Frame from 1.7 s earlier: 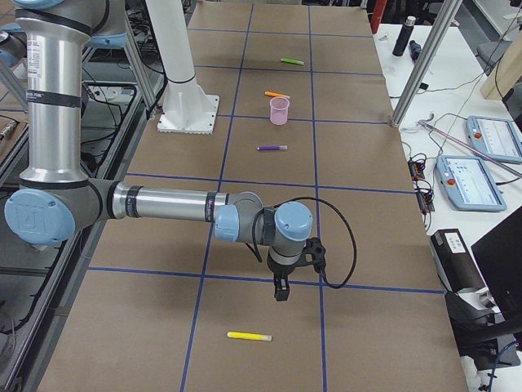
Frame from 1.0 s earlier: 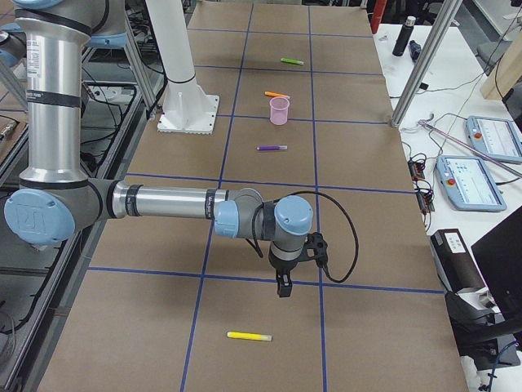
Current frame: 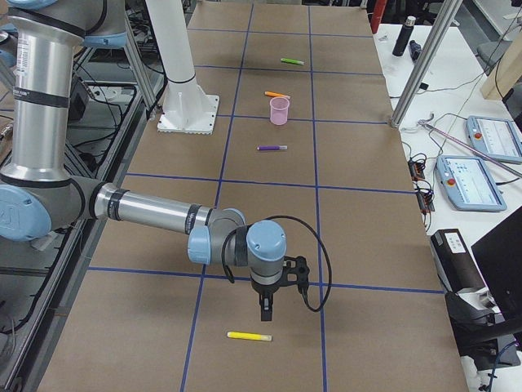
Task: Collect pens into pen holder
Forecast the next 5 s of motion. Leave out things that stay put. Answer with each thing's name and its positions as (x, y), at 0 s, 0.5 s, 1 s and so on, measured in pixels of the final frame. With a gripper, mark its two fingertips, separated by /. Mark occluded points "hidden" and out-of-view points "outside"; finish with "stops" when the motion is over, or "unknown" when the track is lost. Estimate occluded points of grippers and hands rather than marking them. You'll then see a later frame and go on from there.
yellow pen: (250, 336) (250, 336) (250, 336) (250, 336) (250, 336) (250, 336) (252, 335) (264, 321) (294, 275) (318, 199) (313, 157)
robot's right gripper: (266, 283)/(267, 314) (262, 313)/(257, 344) (262, 317)/(258, 343) (265, 323)/(263, 346) (265, 325)/(263, 344) (262, 328)/(260, 345) (260, 333)/(258, 344) (271, 326)/(271, 331) (308, 277)/(309, 282) (327, 199)/(328, 204) (320, 135)/(321, 138)

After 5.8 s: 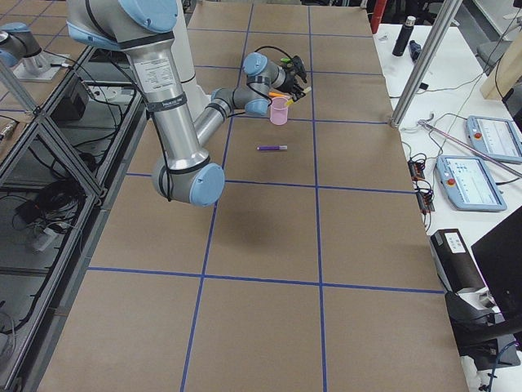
yellow pen: (299, 96) (290, 103) (281, 109) (279, 110) hidden hidden (279, 110) stops
robot's left gripper: outside/(302, 4) outside/(303, 6) (312, 0)/(304, 7) (310, 12)/(303, 18) (305, 32)/(300, 39) (305, 48)/(300, 56) (303, 56)/(298, 63) (299, 62)/(297, 66) (299, 64)/(297, 67) (299, 65)/(298, 67) (304, 63)/(303, 64)
robot's right gripper: (301, 88)/(302, 91) (295, 85)/(296, 88) (289, 82)/(292, 92) (296, 77)/(300, 94) (317, 90)/(321, 108) (331, 110)/(338, 130) (332, 130)/(341, 151) (331, 137)/(341, 158) stops

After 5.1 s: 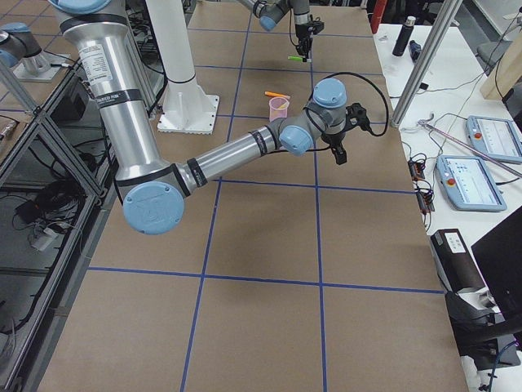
green pen: (299, 59) (295, 67) (290, 76) (286, 89) (281, 103) (280, 109) stops
robot's left gripper: (307, 62)/(305, 64) (310, 63)/(308, 63) (297, 73)/(295, 74) (289, 89)/(286, 89) (289, 95)/(286, 95) (294, 88)/(281, 90) (296, 69)/(284, 74) (306, 28)/(297, 36) (312, 6)/(304, 15) (311, 3)/(302, 12) (309, 1)/(300, 10)
robot's right gripper: (329, 141)/(339, 161) (328, 144)/(338, 164) (327, 144)/(337, 165) (328, 144)/(337, 165) (328, 144)/(338, 164) (329, 142)/(338, 163) (328, 142)/(335, 164) (323, 139)/(326, 160) (307, 136)/(307, 154) (286, 136)/(288, 152) (275, 142)/(277, 156)

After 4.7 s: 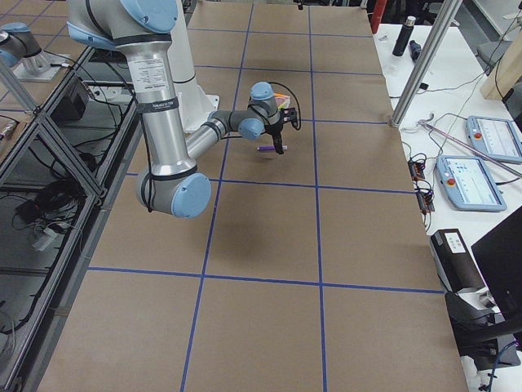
purple pen: (272, 148) (272, 148) (272, 149) (277, 143) (283, 135) (287, 121) (289, 102) (287, 98) (283, 104) (279, 110) hidden
robot's left gripper: (311, 2)/(302, 11) (309, 1)/(299, 10) (308, 1)/(299, 10) (307, 1)/(298, 10) (307, 2)/(298, 11) (308, 5)/(299, 14) (309, 8)/(301, 17) (310, 8)/(301, 17) (310, 9)/(301, 18) (307, 18)/(298, 26) (301, 46)/(293, 53)
robot's right gripper: (280, 138)/(282, 154) (275, 142)/(277, 156) (275, 147)/(276, 152) (277, 148)/(277, 151) (287, 135)/(287, 138) (303, 111)/(302, 114) (299, 95)/(298, 98) (293, 95)/(293, 99) (293, 91)/(291, 101) (295, 85)/(292, 102) (308, 99)/(304, 116)

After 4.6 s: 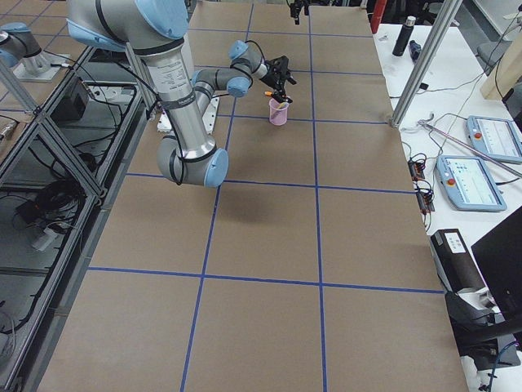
orange pen: (277, 95) hidden hidden hidden (277, 95) (277, 95) (277, 95) (277, 95) (279, 91) (281, 85) (283, 85)
robot's left gripper: (306, 21)/(297, 29) (300, 49)/(292, 56) (295, 69)/(289, 77) (288, 83)/(283, 92) (288, 91)/(284, 98) (288, 93)/(285, 98) (286, 95)/(284, 99) (284, 96)/(282, 100) (283, 97)/(282, 99) (288, 88)/(286, 89) (294, 82)/(292, 83)
robot's right gripper: (297, 87)/(293, 104) (309, 101)/(306, 117) (318, 119)/(318, 137) (319, 137)/(322, 157) (319, 143)/(323, 163) stops

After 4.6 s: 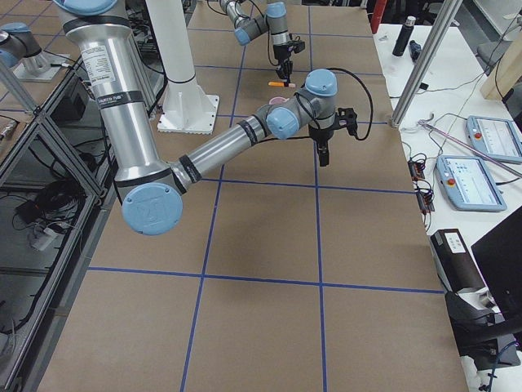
orange pen: (281, 84) (283, 85) (285, 87) hidden hidden hidden hidden (280, 109) stops
robot's left gripper: (288, 87)/(287, 88) (296, 82)/(294, 83) (295, 85)/(293, 85) (291, 89)/(289, 89) (293, 88)/(286, 88) (298, 83)/(289, 85) (307, 55)/(299, 60) (313, 17)/(304, 24) outside/(300, 1) outside outside
robot's right gripper: (319, 144)/(323, 165) (320, 142)/(324, 163) (321, 141)/(324, 162) (321, 141)/(325, 162) (322, 142)/(325, 162) (326, 146)/(329, 168) (330, 180)/(336, 203) (310, 228)/(317, 255) (275, 264)/(280, 293) (270, 268)/(273, 297) (271, 266)/(275, 296)

